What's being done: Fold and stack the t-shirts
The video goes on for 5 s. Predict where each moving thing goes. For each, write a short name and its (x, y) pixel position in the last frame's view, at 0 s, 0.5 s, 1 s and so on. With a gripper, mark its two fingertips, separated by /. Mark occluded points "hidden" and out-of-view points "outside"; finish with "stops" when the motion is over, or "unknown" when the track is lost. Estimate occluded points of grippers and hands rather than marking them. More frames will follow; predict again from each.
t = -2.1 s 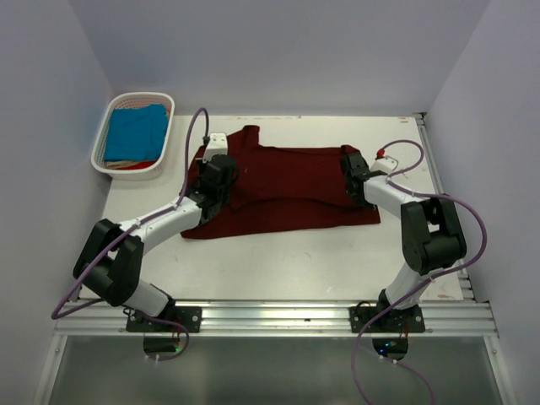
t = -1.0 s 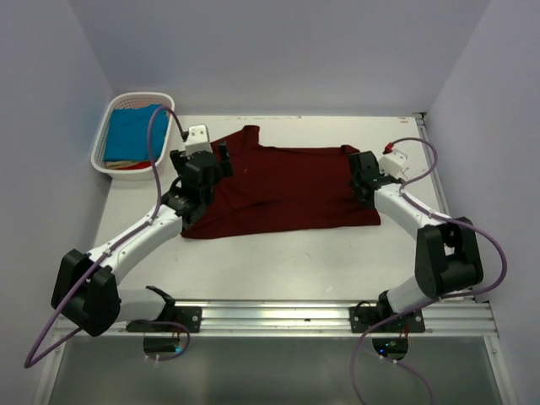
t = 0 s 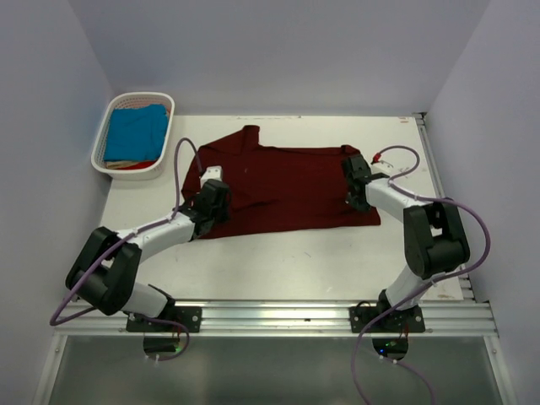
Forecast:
robot's left gripper: (223, 212)/(223, 212) (223, 217)/(223, 217) (227, 210)/(228, 210) (233, 196)/(244, 194) (233, 206)/(239, 205) stops
robot's right gripper: (361, 206)/(361, 206) (361, 195)/(361, 195) (361, 199)/(361, 199) (362, 191)/(362, 191) (365, 189)/(365, 189) (365, 190)/(365, 190) (366, 192)/(366, 192) stops

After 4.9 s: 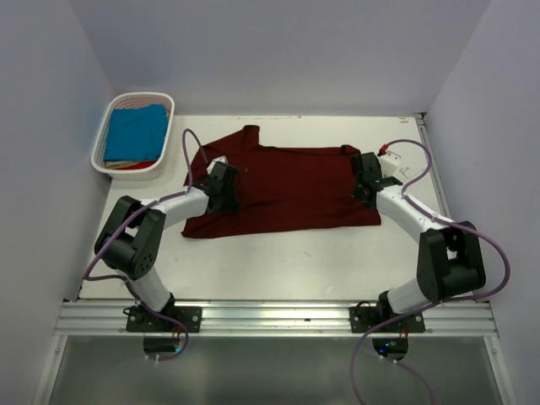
robot's left gripper: (234, 207)/(237, 206) (236, 207)/(236, 207) (243, 185)/(243, 185) (251, 172)/(251, 172) (258, 175)/(258, 175) (258, 170)/(265, 171) (238, 137)/(262, 138) (232, 135)/(246, 133) (231, 151)/(244, 150) stops
robot's right gripper: (366, 195)/(366, 195) (366, 196)/(366, 196) (366, 196)/(366, 196) (366, 196)/(366, 196) (366, 196)/(366, 196) (366, 195)/(366, 195) (354, 188)/(368, 196) (349, 188)/(366, 195) stops

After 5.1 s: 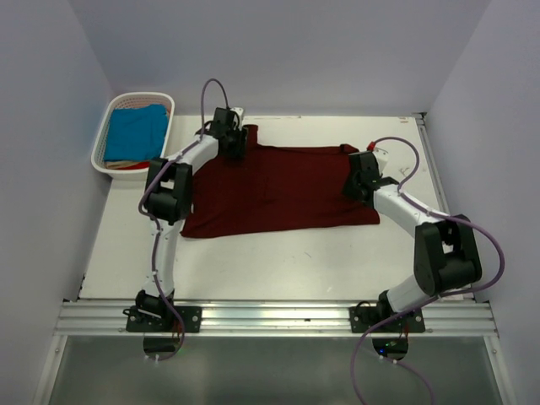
robot's left gripper: (232, 150)/(245, 153) (236, 150)/(249, 155) (234, 144)/(246, 148) (232, 145)/(244, 150) (236, 147)/(241, 149) (237, 147)/(237, 147) (232, 129)/(233, 130) (229, 135)/(235, 137) (227, 142)/(238, 146) (227, 150)/(241, 153) (228, 143)/(239, 146)
robot's right gripper: (349, 190)/(360, 195) (349, 191)/(359, 195) (349, 191)/(359, 195) (350, 193)/(359, 196) (353, 194)/(356, 195) (354, 195)/(355, 195) (347, 162)/(360, 168) (343, 167)/(357, 172) (343, 173)/(356, 178) (343, 176)/(356, 181) (345, 178)/(355, 182)

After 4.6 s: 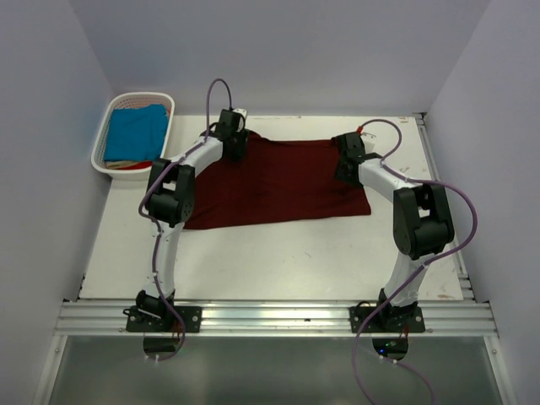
robot's left gripper: (227, 149)/(240, 153) (229, 141)/(239, 144) (233, 143)/(234, 143) (230, 142)/(230, 142) (224, 127)/(224, 127) (216, 143)/(216, 143) (214, 148)/(214, 148) stops
robot's right gripper: (344, 177)/(356, 181) (346, 179)/(354, 182) (347, 180)/(352, 182) (348, 181)/(352, 182) (345, 169)/(354, 173) (344, 142)/(358, 148) (337, 140)/(348, 145) (336, 144)/(343, 147) (338, 145)/(343, 147) (338, 140)/(343, 141) (336, 141)/(341, 142)

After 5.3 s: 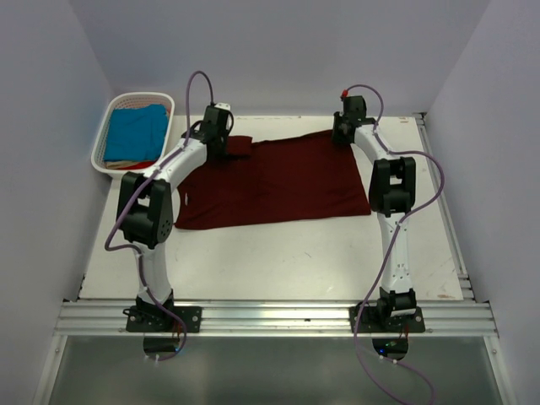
robot's right gripper: (334, 138)/(339, 139) (333, 136)/(339, 136) (332, 133)/(340, 134) (334, 116)/(346, 116) (334, 132)/(345, 132) (343, 130)/(345, 130) (345, 132)/(345, 132) (347, 134)/(347, 134) (344, 121)/(354, 122) (341, 130)/(351, 131) (346, 130)/(346, 130)

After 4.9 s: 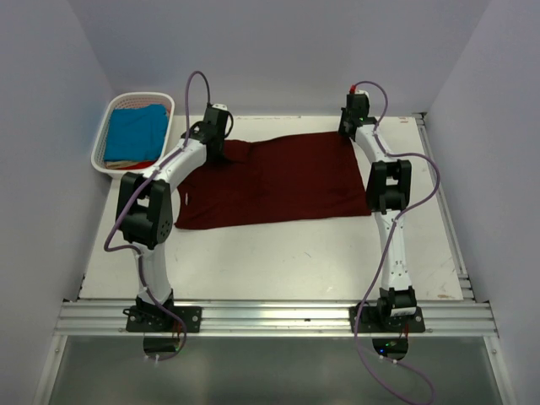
dark red t-shirt: (272, 180) (272, 180) (273, 180) (274, 183) (274, 188) (274, 191) stops
robot's left gripper: (211, 151)/(211, 151) (210, 151)/(210, 151) (199, 139)/(199, 139) (196, 151)/(196, 151) (193, 161)/(193, 161) (194, 185)/(194, 185) (194, 185)/(194, 185) (195, 184)/(195, 184) (197, 187)/(197, 187) (183, 194)/(210, 195) (204, 185)/(206, 185)
robot's right gripper: (346, 130)/(346, 130) (347, 131)/(347, 131) (351, 127)/(352, 128) (359, 132)/(359, 132) (360, 151)/(361, 151) (359, 163)/(360, 163) (364, 166)/(364, 166) (364, 175)/(364, 175) (366, 178)/(366, 178) (364, 174)/(377, 177) (364, 172)/(364, 172)

